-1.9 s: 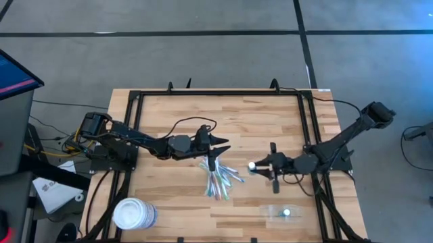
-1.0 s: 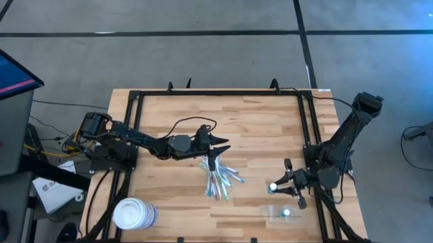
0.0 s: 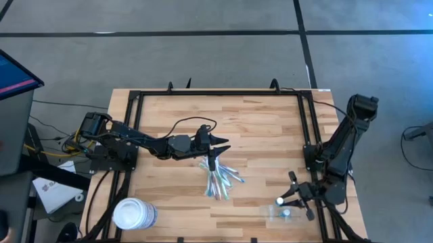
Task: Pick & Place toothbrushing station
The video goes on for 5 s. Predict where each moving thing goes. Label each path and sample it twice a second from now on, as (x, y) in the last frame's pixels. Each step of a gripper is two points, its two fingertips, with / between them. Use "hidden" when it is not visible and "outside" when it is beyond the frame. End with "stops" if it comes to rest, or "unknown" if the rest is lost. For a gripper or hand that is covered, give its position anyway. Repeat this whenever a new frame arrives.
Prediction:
robot's left gripper: (229, 141)/(231, 146) (229, 141)/(231, 146) (229, 141)/(231, 146) (229, 141)/(231, 146) (229, 141)/(231, 146) (229, 141)/(231, 146) (229, 141)/(231, 146) (229, 141)/(231, 146) (229, 141)/(231, 146) (229, 142)/(230, 147) (224, 151)/(225, 155)
robot's right gripper: (280, 204)/(278, 200) (279, 204)/(278, 201) (279, 205)/(277, 202) (279, 207)/(278, 203) (279, 208)/(278, 203) (280, 208)/(278, 204) (280, 209)/(278, 204) (281, 210)/(278, 202) (281, 210)/(278, 203) (272, 194)/(271, 188) (264, 187)/(263, 181)

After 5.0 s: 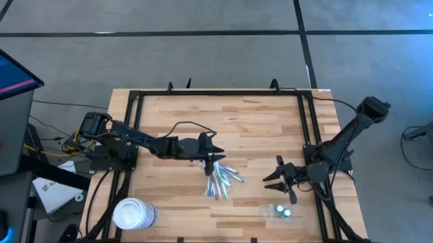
purple and white toothbrush: (212, 180) (212, 180) (212, 180) (212, 180) (212, 180) (212, 180) (212, 178) (213, 170) (218, 165) (225, 165) (239, 168)
robot's left gripper: (224, 151)/(225, 155) (214, 152)/(215, 156) (202, 152)/(204, 156) (205, 156)/(206, 159) (206, 157)/(208, 160) (207, 159)/(207, 159) (210, 158)/(210, 158) (212, 154)/(212, 154) (217, 151)/(217, 151) (226, 153)/(226, 153) (240, 156)/(240, 156)
robot's right gripper: (264, 187)/(263, 181) (260, 184)/(259, 178) (256, 178)/(254, 173) (255, 177)/(254, 171) (255, 177)/(254, 171) (255, 177)/(254, 171) (255, 176)/(254, 171) (255, 176)/(254, 171) (254, 175)/(253, 169) (252, 170)/(251, 165) (252, 170)/(251, 165)

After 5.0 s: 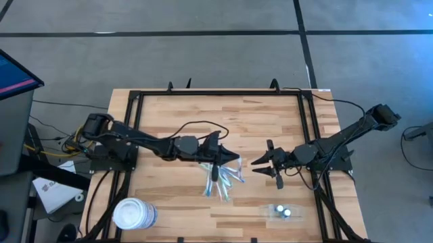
purple and white toothbrush: (239, 168) (244, 169) (245, 169) (246, 169) (246, 168) (249, 169) (257, 171) (274, 180) (289, 192) (299, 201) (300, 205)
robot's left gripper: (240, 156)/(240, 156) (246, 158)/(246, 158) (246, 157)/(246, 157) (248, 158)/(248, 158) (250, 159)/(250, 159) (250, 158)/(250, 159) (246, 157)/(247, 160) stops
robot's right gripper: (252, 170)/(251, 165) (252, 169)/(251, 164) (249, 168)/(248, 162) (247, 167)/(246, 162) (247, 166)/(247, 163) (247, 165)/(247, 165) (259, 171)/(259, 171) (278, 182)/(278, 182) (294, 192)/(294, 192) (304, 200)/(304, 200) (303, 205)/(303, 204)

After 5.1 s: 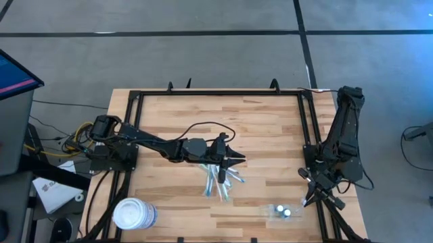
purple and white toothbrush: (300, 205) (297, 207) (296, 208) (295, 208) (294, 208) (294, 207) (294, 207) (292, 204) stops
robot's right gripper: (303, 205)/(303, 205) (300, 207)/(300, 207) (298, 206)/(297, 205) (298, 206)/(296, 204) (297, 206)/(296, 203) (298, 207)/(294, 201) (298, 209)/(293, 202) (294, 204)/(290, 195) (292, 202)/(289, 193) (291, 196)/(288, 188) (284, 185)/(282, 176)

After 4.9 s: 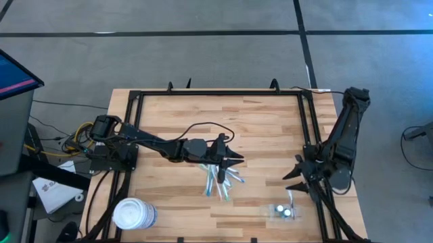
green and white toothbrush: (221, 182) (221, 182) (221, 182) (221, 182) (221, 182) (221, 183) (221, 184) (222, 186) (223, 178) (221, 171) (222, 168)
robot's left gripper: (244, 157)/(244, 160) (238, 158)/(239, 161) (228, 159)/(228, 161) (220, 156)/(221, 159) (219, 156)/(220, 159) (219, 155)/(220, 158) (216, 159)/(216, 161) (216, 165)/(216, 165) (218, 163)/(218, 163) (215, 163)/(215, 163) (220, 160)/(220, 160)
robot's right gripper: (286, 187)/(283, 179) (279, 178)/(278, 170) (276, 174)/(274, 166) (274, 170)/(272, 161) (273, 171)/(272, 162) (272, 172)/(271, 163) (272, 172)/(271, 163) (272, 172)/(271, 163) (272, 172)/(271, 163) (270, 167)/(269, 159) (268, 166)/(268, 158)

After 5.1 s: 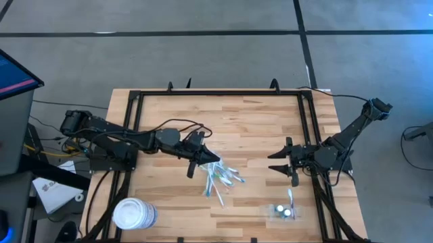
green and white toothbrush: (223, 168) (232, 168) (245, 167) (251, 165) (252, 163) (252, 163) (252, 163) (252, 165) (255, 168) (264, 173) (276, 180)
robot's left gripper: (220, 160)/(220, 160) (228, 160)/(228, 160) (244, 161)/(244, 161) (250, 159)/(250, 159) (250, 157)/(250, 157) (250, 157)/(250, 157) (250, 158)/(250, 158) (250, 158)/(250, 158) (250, 156)/(250, 158) (245, 154)/(245, 156) (243, 154)/(243, 156)
robot's right gripper: (268, 167)/(268, 158) (268, 167)/(268, 158) (268, 167)/(267, 158) (263, 165)/(262, 156) (257, 164)/(256, 155) (250, 164)/(249, 155) (246, 165)/(246, 161) (246, 164)/(246, 164) (249, 169)/(249, 168) (258, 172)/(258, 172) (272, 180)/(272, 180)

